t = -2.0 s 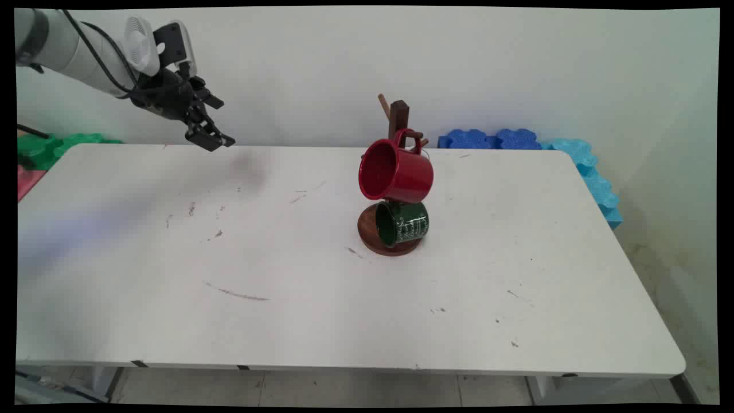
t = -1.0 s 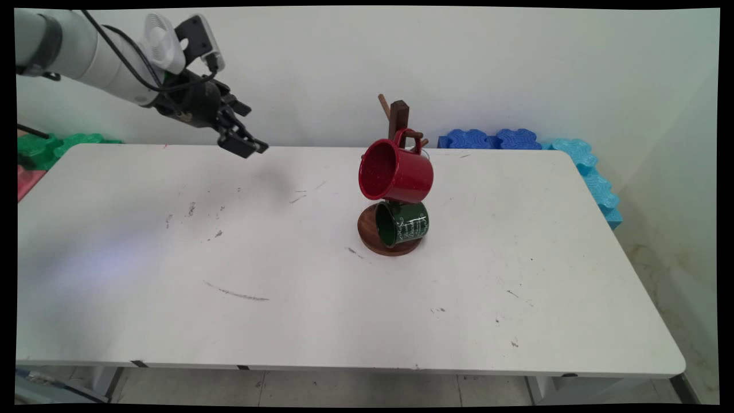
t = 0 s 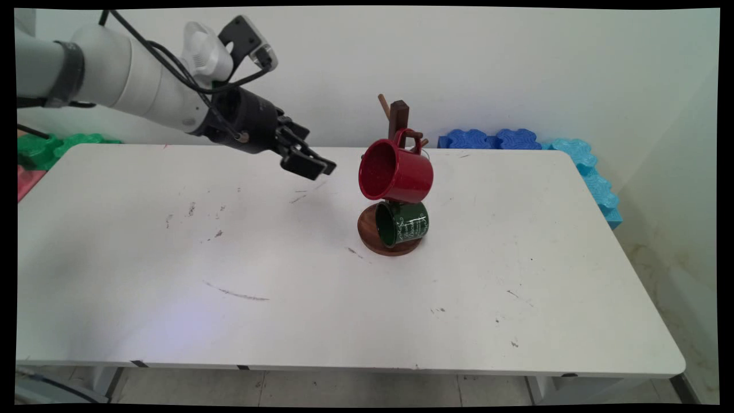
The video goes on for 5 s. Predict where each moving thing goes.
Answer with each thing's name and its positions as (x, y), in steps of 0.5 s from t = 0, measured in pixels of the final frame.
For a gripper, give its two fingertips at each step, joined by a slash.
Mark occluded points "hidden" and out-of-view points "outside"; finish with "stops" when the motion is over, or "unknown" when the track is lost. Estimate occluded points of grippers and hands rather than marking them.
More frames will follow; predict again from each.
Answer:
robot gripper: (333, 169)/(307, 133) (359, 173)/(330, 140) (377, 182)/(347, 150) (393, 186)/(362, 156) (404, 190)/(373, 161) (409, 190)/(383, 165) (407, 184)/(393, 172) (403, 180)/(399, 176) (405, 181)/(401, 176) (408, 181)/(403, 177) (411, 182)/(407, 178)

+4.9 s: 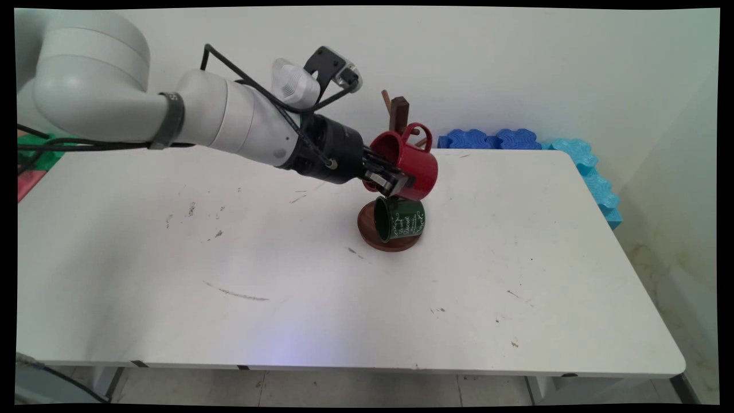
red mug: (401, 164) (406, 167) (406, 172) (390, 179) (355, 188) (320, 195) (296, 188) (280, 180) (276, 180) (281, 181) (288, 184)
robot gripper: (409, 181)/(405, 177) (415, 185)/(411, 180) (414, 191)/(409, 186) (396, 199)/(392, 194) (359, 209)/(356, 203) (324, 215)/(321, 210) (296, 208)/(294, 203) (280, 201)/(279, 195) (275, 201)/(274, 195) (279, 201)/(278, 195) (284, 203)/(283, 197)

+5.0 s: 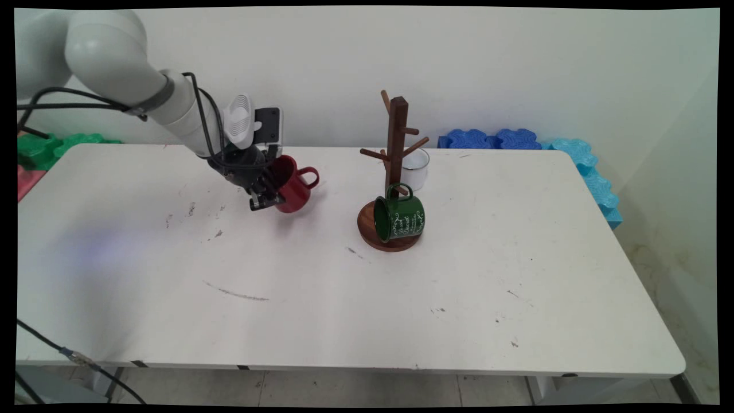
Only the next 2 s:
red mug: (288, 184) (292, 188) (292, 194) (291, 196) (287, 202)
robot gripper: (284, 203)/(283, 197) (286, 206)/(286, 201) (286, 210)/(286, 206) (285, 212)/(285, 208) (274, 224)/(288, 203)

